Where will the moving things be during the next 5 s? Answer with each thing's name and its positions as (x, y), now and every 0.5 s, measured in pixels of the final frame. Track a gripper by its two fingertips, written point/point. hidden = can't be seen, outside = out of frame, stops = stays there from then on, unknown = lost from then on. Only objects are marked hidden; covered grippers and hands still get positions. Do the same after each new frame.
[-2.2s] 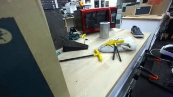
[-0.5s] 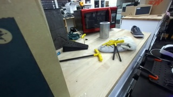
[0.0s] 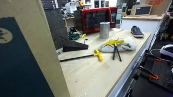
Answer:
slim yellow T-handle hex key: (115, 41) (115, 41) (115, 41) (115, 41) (115, 41) (115, 41) (115, 41) (115, 41) (115, 41) (115, 40) (114, 37)
gripper: (127, 13)/(128, 15) (127, 22)/(128, 24) (126, 27)/(127, 30) (124, 32)/(126, 35) (125, 33)/(126, 36) (122, 36)/(123, 39) (119, 36)/(120, 40) (117, 37)/(119, 41) (117, 39)/(118, 41) (118, 41)/(119, 42) (117, 37)/(118, 38)

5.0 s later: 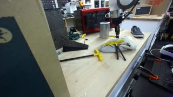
slim yellow T-handle hex key: (114, 37) (113, 27) (111, 24) (113, 27) (120, 36) (124, 38) (126, 41) (127, 43) (128, 43) (127, 43) (127, 45)
gripper: (117, 37)/(118, 38) (116, 27)/(116, 28) (113, 18)/(113, 20) (116, 28)/(116, 29) (123, 36)/(123, 37) (127, 37)/(128, 38) (129, 41)/(130, 42) (130, 42)/(132, 44) (129, 42)/(134, 44) (127, 42)/(131, 42) (128, 44)/(130, 43)

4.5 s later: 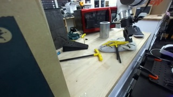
slim yellow T-handle hex key: (127, 43) (127, 45) (127, 45) (127, 41) (125, 32) (122, 22) (116, 14) (113, 8) (111, 12) (109, 15) (108, 18)
gripper: (127, 42)/(131, 42) (128, 44)/(130, 43) (129, 43)/(130, 43) (128, 40)/(129, 39) (128, 30)/(129, 30) (125, 21)/(126, 21) (118, 12)/(118, 13) (116, 5)/(116, 6) (114, 9)/(114, 10) (111, 12)/(110, 12) (110, 16)/(110, 17)

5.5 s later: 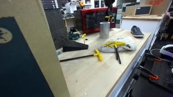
slim yellow T-handle hex key: (109, 19) (108, 22) (106, 24) (106, 24) (105, 24) (104, 24) (105, 24) (106, 24) stops
gripper: (111, 17)/(111, 18) (110, 20)/(110, 21) (109, 21)/(109, 22) (107, 21)/(107, 22) (105, 22)/(105, 22) (105, 21)/(105, 22) (106, 21)/(106, 22) (108, 21)/(108, 23) (108, 19)/(109, 23) (108, 23)/(107, 26) (109, 21)/(107, 23)

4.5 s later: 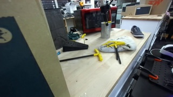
slim yellow T-handle hex key: (107, 24) (107, 24) (107, 24) (107, 24) (107, 24) (106, 22) (105, 19) (104, 14) (100, 14) (96, 15) (93, 15)
gripper: (108, 23)/(107, 26) (109, 21)/(108, 23) (110, 21)/(108, 22) (109, 22)/(107, 23) (108, 23)/(108, 23) (108, 22)/(108, 23) (106, 16)/(106, 16) (105, 11)/(105, 11) (101, 12)/(101, 13) (95, 14)/(95, 14) (93, 13)/(94, 13)

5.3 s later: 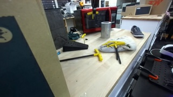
slim yellow T-handle hex key: (93, 16) (91, 17) (82, 19) (76, 23) (76, 27) (79, 29) (81, 31) (80, 33) (80, 34) (82, 34) (84, 34)
gripper: (93, 13)/(94, 14) (92, 14)/(93, 15) (82, 16)/(83, 16) (74, 20)/(76, 21) (78, 27)/(79, 27) (82, 27)/(84, 28) (81, 29)/(83, 29) (80, 30)/(81, 30) (79, 32)/(81, 32) (81, 33)/(82, 33) (84, 33)/(85, 32)

